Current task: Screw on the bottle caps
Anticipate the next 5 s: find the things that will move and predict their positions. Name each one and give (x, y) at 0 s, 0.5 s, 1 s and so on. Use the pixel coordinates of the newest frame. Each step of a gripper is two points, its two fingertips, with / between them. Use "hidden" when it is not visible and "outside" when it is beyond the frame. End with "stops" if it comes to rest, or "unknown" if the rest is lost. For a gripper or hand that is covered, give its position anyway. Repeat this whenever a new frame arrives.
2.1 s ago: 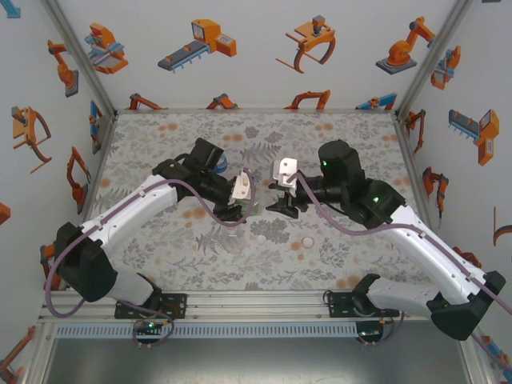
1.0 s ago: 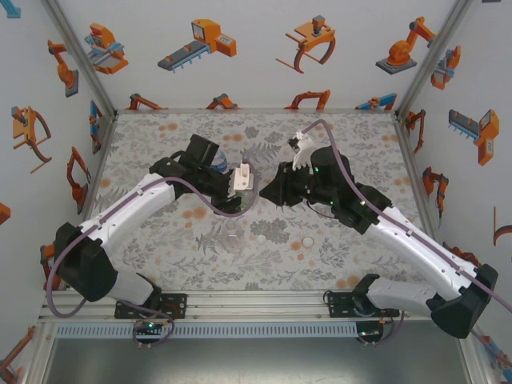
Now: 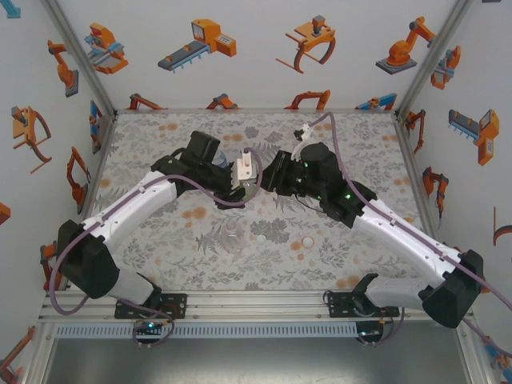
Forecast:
green-tinted plastic bottle: (248, 190) (254, 186) (270, 176) (284, 163) (293, 156) (292, 155) hidden (292, 155) stops
clear plastic bottle: (233, 237) (233, 237) (233, 237) (233, 237) (233, 237) (233, 237) (233, 237) (233, 237) (232, 236) (236, 222) (251, 194)
robot's left gripper: (253, 186)/(254, 200) (253, 173)/(256, 202) (247, 163)/(254, 193) (222, 142)/(242, 164) (217, 139)/(239, 160) (216, 140)/(237, 160) (203, 134)/(226, 151) (203, 134)/(226, 150) (202, 133)/(226, 149) (206, 134)/(228, 151) (224, 139)/(238, 160)
robot's right gripper: (260, 165)/(268, 167) (261, 163)/(270, 165) (278, 152)/(288, 152) (291, 136)/(301, 135) (289, 137)/(301, 135) (289, 134)/(303, 131) (258, 167)/(269, 160) (229, 222)/(227, 201) (220, 235)/(216, 215) (220, 224)/(220, 210) (249, 172)/(255, 161)

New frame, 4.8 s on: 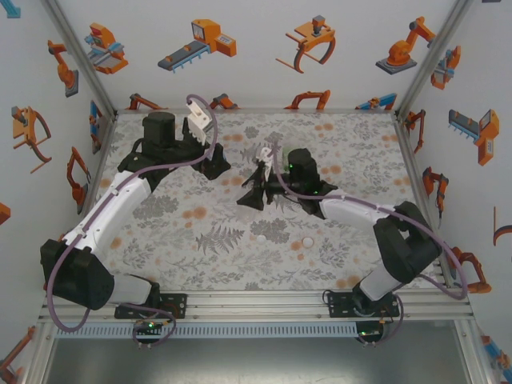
clear plastic bottle: (247, 202) (256, 183) (251, 171) (244, 167) (242, 160) (237, 149) (229, 143) (225, 141) (220, 140) stops
blue and white bottle cap: (261, 238) (261, 238) (261, 238) (261, 238) (261, 238) (261, 238) (261, 238) hidden hidden (262, 238) (274, 226)
robot's left gripper: (213, 135)/(233, 154) (238, 150)/(242, 175) (253, 163)/(250, 189) (257, 167)/(254, 182) (253, 163)/(253, 177) (242, 151)/(246, 163) (235, 146)/(241, 158) (220, 138)/(230, 148) stops
robot's right gripper: (235, 191)/(239, 179) (256, 163)/(262, 150) (247, 154)/(249, 140) (240, 154)/(243, 140) (246, 158)/(254, 138) (271, 159)/(284, 153) (265, 201)/(278, 199) (252, 226)/(264, 222) (250, 229)/(261, 226) (254, 227)/(262, 224) (267, 215)/(277, 214)

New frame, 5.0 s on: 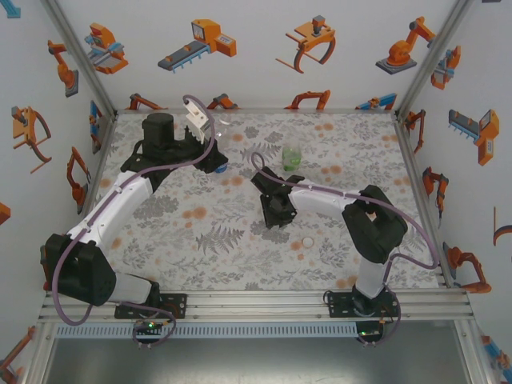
robot's right gripper: (267, 215)/(277, 214) (266, 213)/(278, 212) (264, 213)/(276, 211) (264, 215)/(276, 213) (263, 215)/(275, 214) (266, 213)/(275, 213) (266, 211)/(275, 211) (270, 209)/(279, 209) (271, 210)/(276, 211) (279, 208)/(287, 213) (275, 207)/(288, 208)

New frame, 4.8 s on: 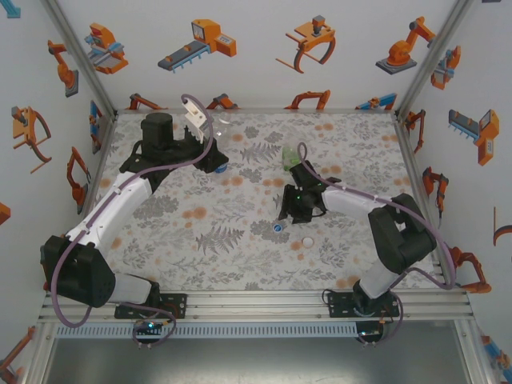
clear plastic bottle: (218, 139) (218, 139) (218, 139) (219, 139) (219, 139) (223, 144) (237, 166) (241, 188) (240, 203) stops
blue and white bottle cap: (278, 228) (278, 228) (278, 228) (278, 228) (278, 228) (278, 228) hidden (278, 188) (270, 199) (267, 204) hidden
robot's left gripper: (219, 137)/(229, 146) (219, 137)/(230, 146) (219, 137)/(230, 146) (220, 137)/(230, 147) (220, 137)/(230, 147) (222, 140)/(232, 150) (246, 167)/(249, 182) (248, 183)/(249, 200) (249, 201)/(246, 219) stops
robot's right gripper: (283, 206)/(294, 210) (270, 213)/(281, 212) (271, 216)/(281, 215) (271, 217)/(281, 216) (270, 217)/(280, 216) (270, 213)/(279, 212) (273, 185)/(281, 182) (273, 181)/(279, 173) (264, 198)/(266, 187) (263, 204)/(265, 193) (260, 203)/(262, 192)

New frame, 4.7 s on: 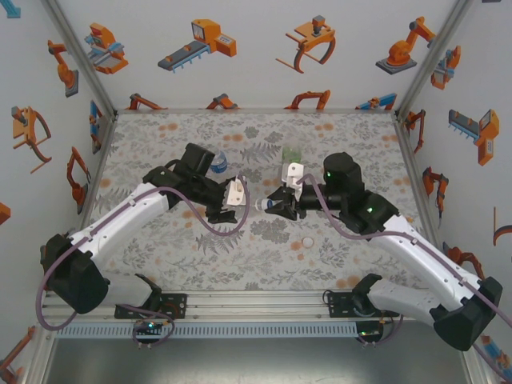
blue and white bottle cap: (266, 204) hidden hidden hidden hidden hidden (265, 195) (263, 195) (260, 193) (263, 194) (265, 197)
robot's left gripper: (249, 201)/(246, 219) (249, 201)/(245, 219) (246, 202)/(243, 220) (239, 198)/(239, 215) (247, 194)/(246, 211) (250, 195)/(249, 213) (251, 196)/(249, 214) (250, 198)/(248, 215) (246, 193)/(245, 211) (249, 194)/(248, 211) (252, 197)/(249, 215)
robot's right gripper: (262, 204)/(263, 193) (259, 203)/(260, 192) (256, 202)/(257, 191) (258, 181)/(263, 184) (262, 170)/(273, 180) (267, 182)/(275, 165) (263, 201)/(263, 182) (260, 199)/(260, 187) (261, 176)/(266, 178) (264, 167)/(273, 172) (264, 185)/(269, 166)

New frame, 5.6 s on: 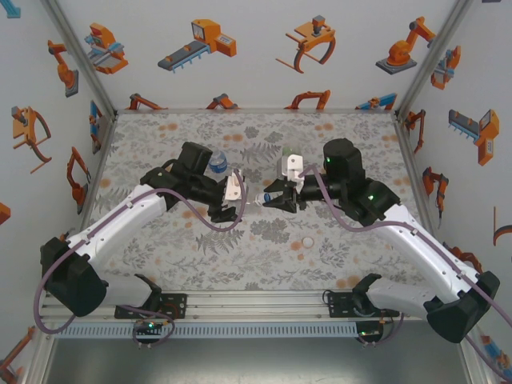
robot's right gripper: (260, 199)/(260, 186) (260, 180)/(265, 176) (266, 174)/(271, 179) (262, 183)/(270, 169) (261, 201)/(262, 183) (260, 200)/(260, 187) (260, 179)/(265, 176) (263, 175)/(269, 179) (263, 179)/(270, 167) (262, 202)/(261, 186) (260, 201)/(259, 189)

